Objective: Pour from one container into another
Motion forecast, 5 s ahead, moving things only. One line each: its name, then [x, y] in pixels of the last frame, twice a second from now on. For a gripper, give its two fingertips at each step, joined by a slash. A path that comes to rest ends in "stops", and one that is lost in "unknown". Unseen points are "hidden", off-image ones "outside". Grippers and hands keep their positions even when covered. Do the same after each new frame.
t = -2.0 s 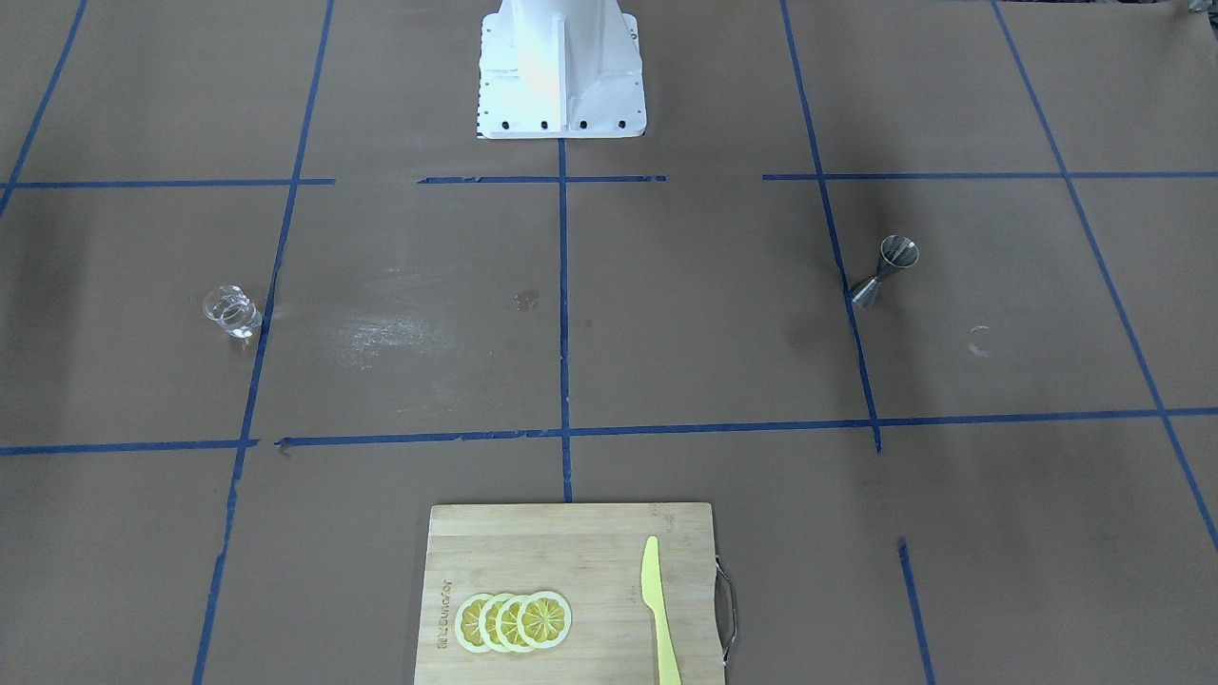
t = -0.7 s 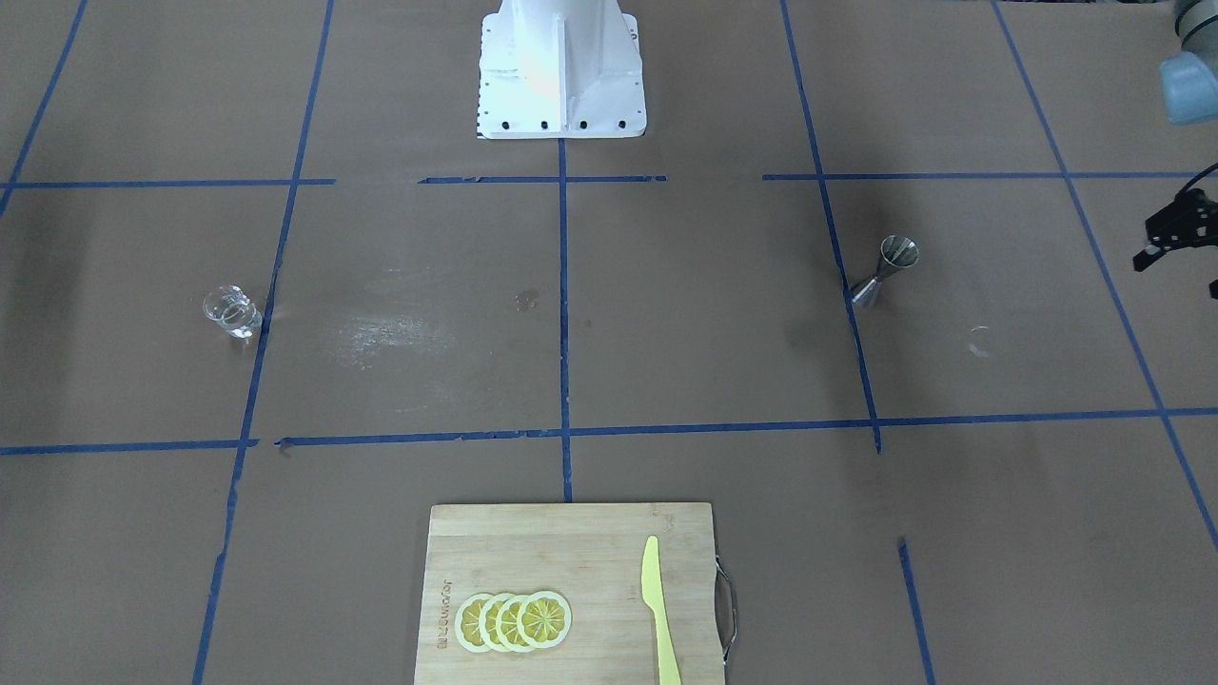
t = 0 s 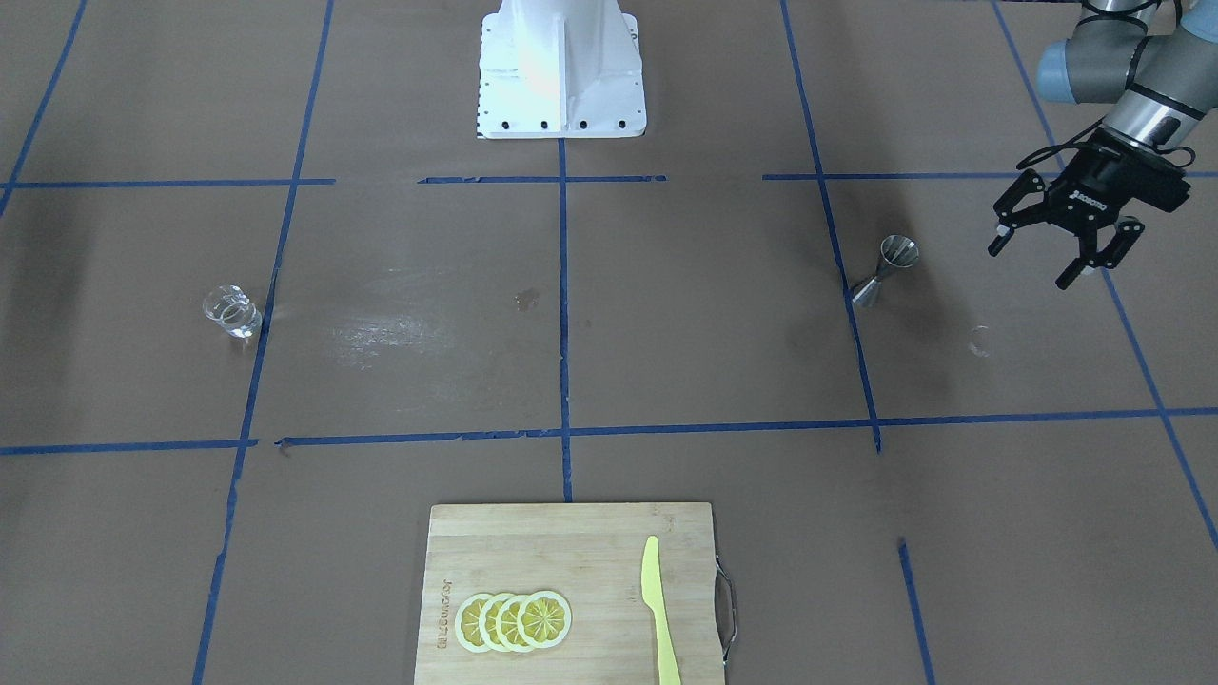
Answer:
robot's left gripper: [1058, 287]/[994, 257] [1020, 241]/[963, 203] [982, 239]/[926, 205] [940, 236]/[885, 208] [930, 232]/[871, 213] [889, 245]/[830, 230] [894, 251]/[833, 240] [904, 254]/[843, 245] [914, 262]/[852, 255] [914, 273]/[851, 268] [906, 282]/[844, 277]

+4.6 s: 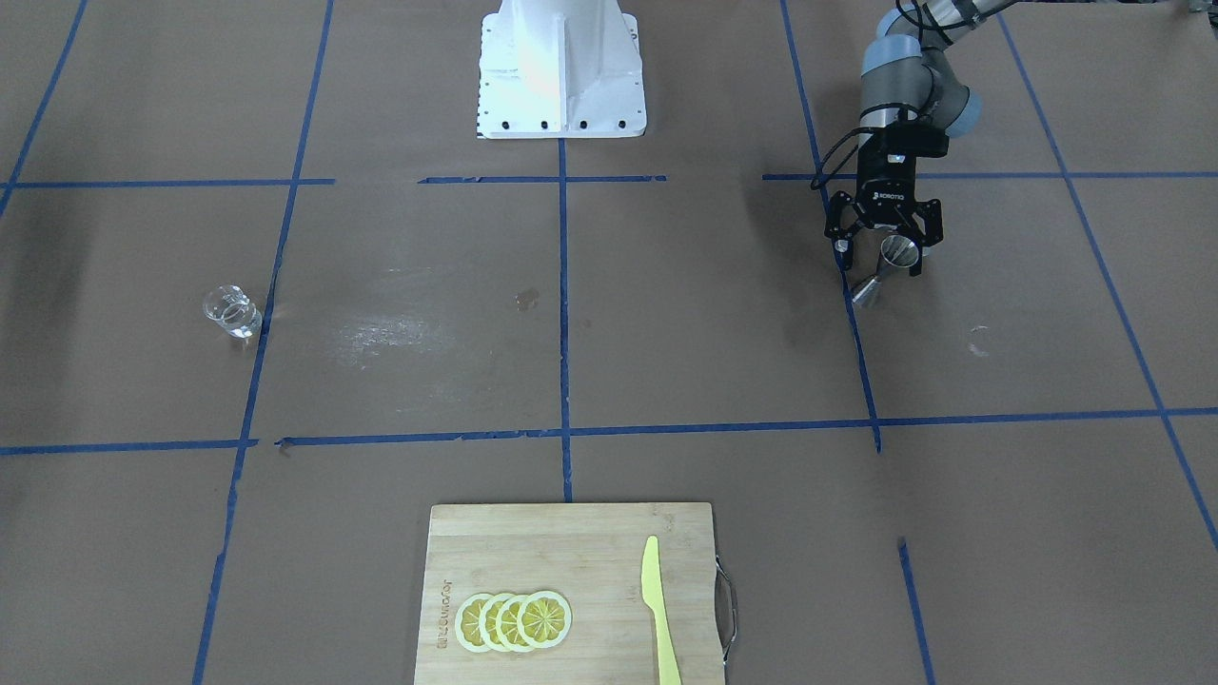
steel double-cone jigger: [885, 270] [885, 270] [885, 270] [882, 267] [876, 260] [861, 250] [837, 238] [821, 234] [806, 232] [792, 230] [790, 230]
robot's left gripper: [912, 276]/[849, 271] [906, 284]/[845, 279] [907, 292]/[854, 288] [899, 297]/[862, 295] [878, 297]/[864, 295] [869, 291]/[855, 288] [841, 277]/[825, 273] [807, 272]/[791, 268] [793, 271]/[776, 268] stops
robot's right gripper: outside outside outside outside outside outside outside outside [103, 315]/[23, 337] [207, 282]/[138, 298] [251, 237]/[181, 250]

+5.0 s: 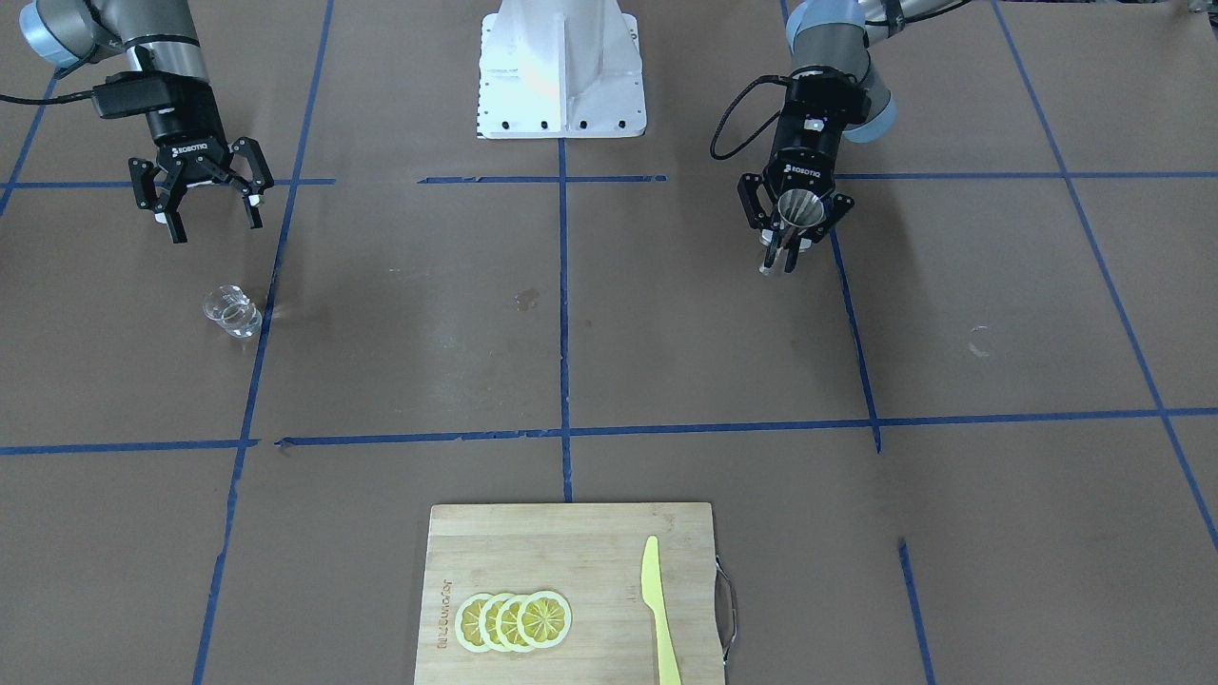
small clear glass cup: [232, 312] [232, 312] [232, 312] [232, 312] [232, 312] [232, 312] [232, 312] [232, 311] [232, 310] [249, 310] [278, 310]
robot's right gripper: [253, 235]/[182, 249] [273, 252]/[207, 261] [285, 267]/[221, 275] [282, 269]/[217, 276] [270, 289]/[205, 293] [269, 308]/[203, 311] [265, 321]/[198, 323] [268, 326]/[204, 328] [261, 332]/[216, 334] [261, 331]/[224, 334] [301, 332]/[263, 337]

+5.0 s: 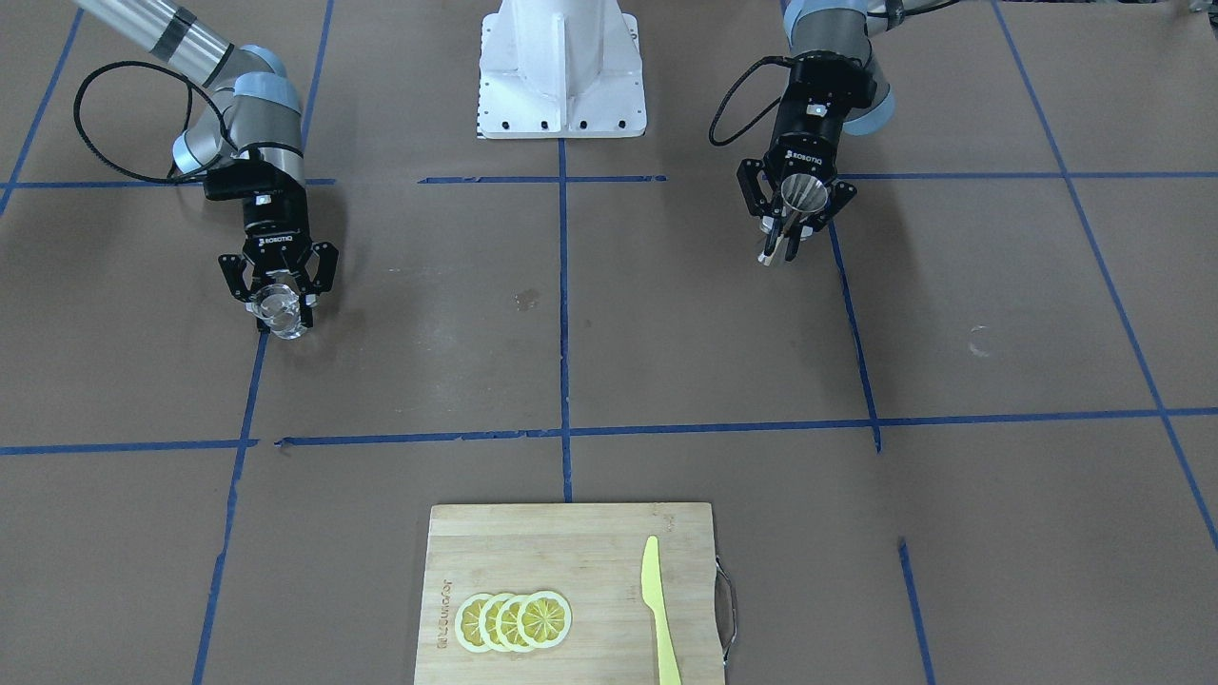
small clear glass cup: [280, 310] [311, 305] [343, 300] [374, 279] [405, 252] [436, 226] [453, 199] [468, 173] [476, 168] [483, 162] [490, 158]
steel double-cone jigger: [792, 217] [775, 217] [758, 217] [725, 226] [687, 238] [649, 251] [626, 242] [603, 232] [592, 225] [580, 219] [570, 213]
robot's left gripper: [789, 259]/[772, 255] [777, 260]/[760, 255] [760, 259]/[743, 254] [711, 274]/[694, 270] [688, 286]/[671, 281] [647, 295]/[632, 287] [610, 288]/[598, 279] [584, 269]/[574, 258] [566, 257]/[557, 245] [560, 252]/[552, 241] [549, 246]/[542, 234]
robot's right gripper: [306, 332]/[267, 337] [344, 325]/[306, 332] [368, 322]/[328, 329] [412, 310]/[372, 318] [443, 284]/[401, 292] [465, 249]/[420, 256] [487, 224]/[443, 229] [498, 198]/[454, 203] [520, 181]/[476, 184] stops

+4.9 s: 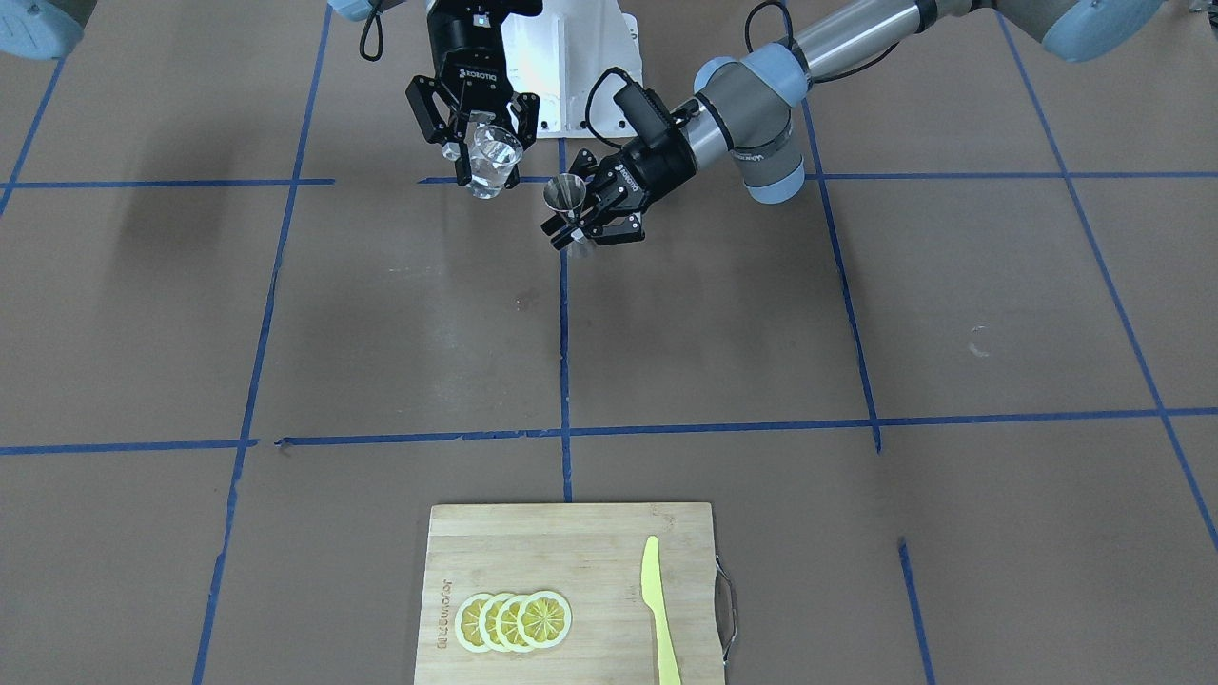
steel double-cone jigger: [571, 213] [566, 213] [560, 213] [558, 213] [556, 213] [553, 213] [549, 212] stops
robot's left gripper: [552, 246]/[544, 234] [540, 246]/[532, 234] [537, 246]/[530, 234] [536, 244]/[529, 232] [537, 244]/[530, 232] [535, 243]/[528, 231] [525, 244]/[518, 232] stops

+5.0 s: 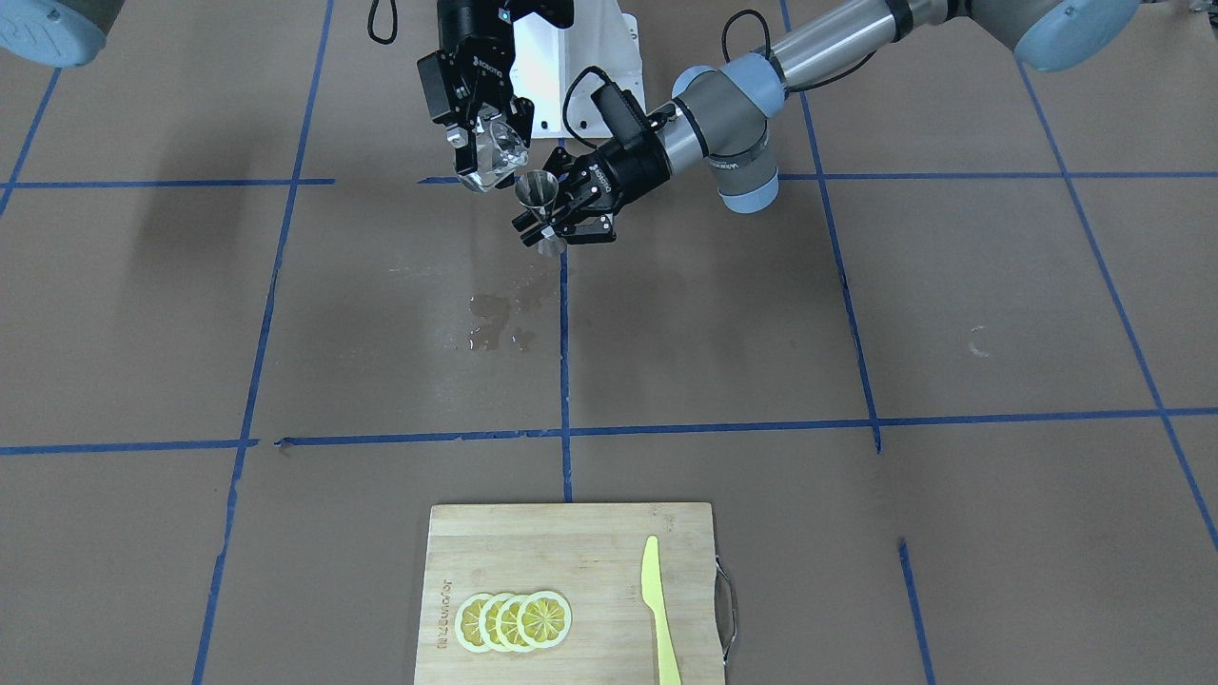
small clear glass cup: [495, 148] [495, 148] [496, 148] [497, 146] [497, 134] [489, 133] [478, 134] [441, 152] [382, 182] [325, 211] [321, 213]
steel double-cone jigger: [542, 209] [542, 209] [541, 209] [540, 209] [540, 206] [547, 208] [556, 212] [617, 222] [721, 238] [823, 253] [891, 263]
robot's left gripper: [521, 242]/[514, 229] [520, 241]/[513, 229] [520, 241]/[513, 229] [520, 241]/[513, 229] [519, 239]/[512, 226] [519, 236]/[512, 224] [530, 246]/[522, 234] [571, 256]/[560, 244] [688, 293]/[673, 284] [817, 295]/[800, 289] [939, 299]/[922, 295]
robot's right gripper: [506, 187]/[472, 174] [503, 189]/[471, 176] [504, 188]/[472, 175] [508, 183]/[475, 169] [510, 170]/[473, 158] [518, 161]/[474, 153] [514, 162]/[466, 159] [476, 176]/[426, 177] [420, 216]/[368, 219] [352, 242]/[300, 244] [340, 248]/[288, 250]

